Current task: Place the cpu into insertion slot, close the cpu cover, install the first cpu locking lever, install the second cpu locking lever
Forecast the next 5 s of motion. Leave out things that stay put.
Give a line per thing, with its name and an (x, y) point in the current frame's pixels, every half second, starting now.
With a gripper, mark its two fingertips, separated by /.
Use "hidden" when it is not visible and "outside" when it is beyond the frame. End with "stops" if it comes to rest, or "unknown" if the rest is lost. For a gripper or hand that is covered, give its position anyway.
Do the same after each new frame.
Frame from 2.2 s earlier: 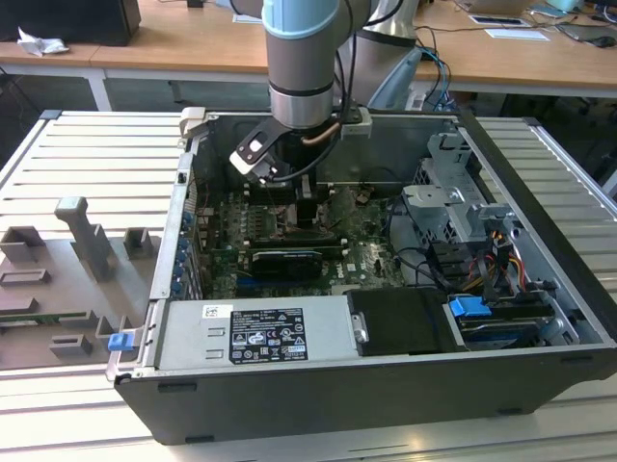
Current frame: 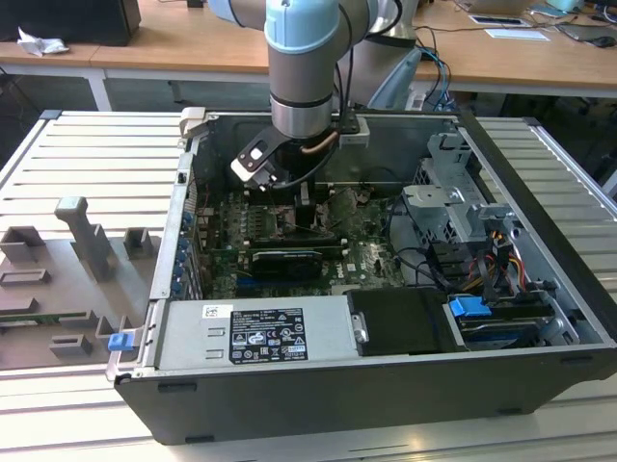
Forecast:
gripper: (305, 246)/(302, 225) (305, 247)/(302, 226) (305, 247)/(302, 226) (305, 248)/(302, 224) (305, 238)/(303, 224) (304, 230)/(304, 230) (304, 230)/(304, 230) (304, 229)/(304, 229) (304, 226)/(304, 226) (304, 224)/(304, 224) (308, 222)/(308, 222)

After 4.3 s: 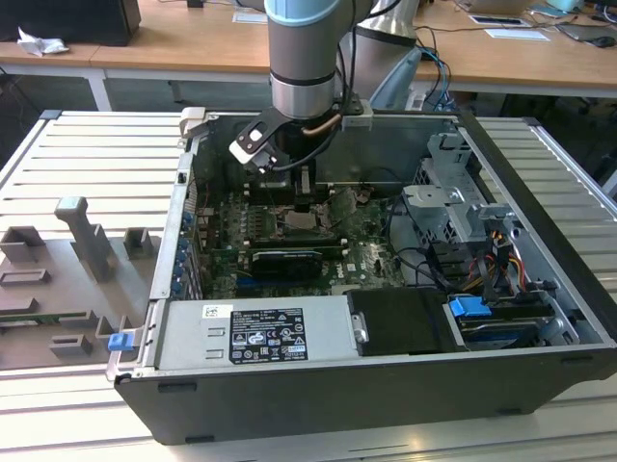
gripper: (304, 225)/(304, 224) (308, 224)/(308, 223) (308, 220)/(308, 220) (309, 219)/(309, 218) (310, 211)/(310, 211) (313, 210)/(313, 210) (313, 207)/(313, 207) (314, 205)/(314, 204) (317, 203)/(317, 202) (321, 200)/(321, 200) (326, 200)/(326, 199)

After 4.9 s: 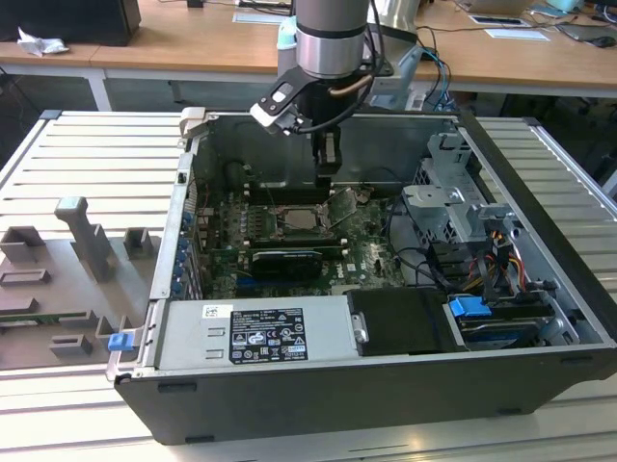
gripper: (326, 200)/(326, 199) (329, 200)/(329, 199) (332, 199)/(332, 199) (334, 199)/(334, 199) (339, 200)/(339, 199) (341, 203)/(341, 203) (346, 203)/(346, 203) (350, 203)/(350, 203) (356, 206)/(356, 205) (361, 208)/(361, 208) (366, 208)/(366, 207)

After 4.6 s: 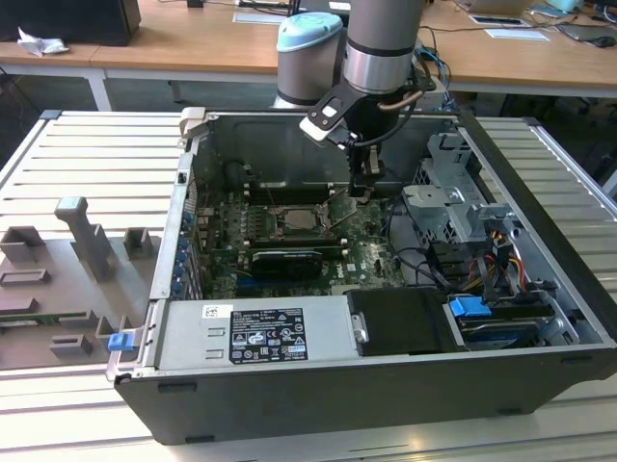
gripper: (362, 208)/(362, 208) (367, 207)/(367, 207) (369, 208)/(369, 207) (371, 208)/(371, 207) (375, 208)/(375, 208) (375, 211)/(375, 211) (371, 213)/(371, 212) (366, 213)/(366, 213) (364, 213)/(364, 213) (362, 213)/(362, 213) (357, 214)/(357, 213)

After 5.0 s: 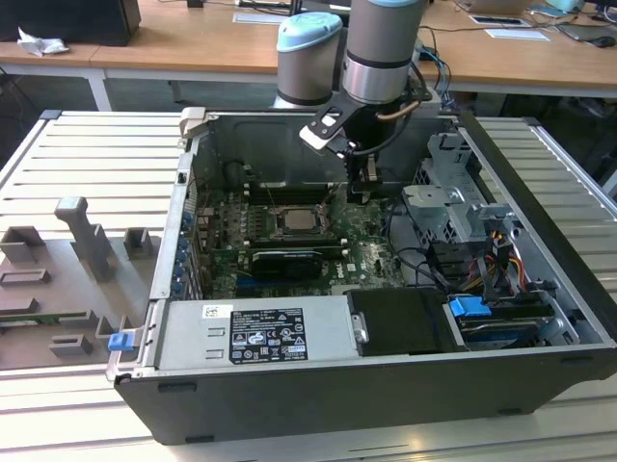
metal CPU socket cover: (332, 205) (327, 204) (324, 204) (319, 205) (307, 215) (302, 218) stops
gripper: (357, 214)/(357, 213) (349, 214)/(349, 214) (344, 214)/(344, 214) (338, 214)/(338, 214) (334, 215)/(333, 214) (324, 216)/(324, 216) (320, 218)/(320, 218) (314, 223)/(314, 222) (309, 224)/(309, 223) (304, 225)/(304, 224) (300, 225)/(300, 225)

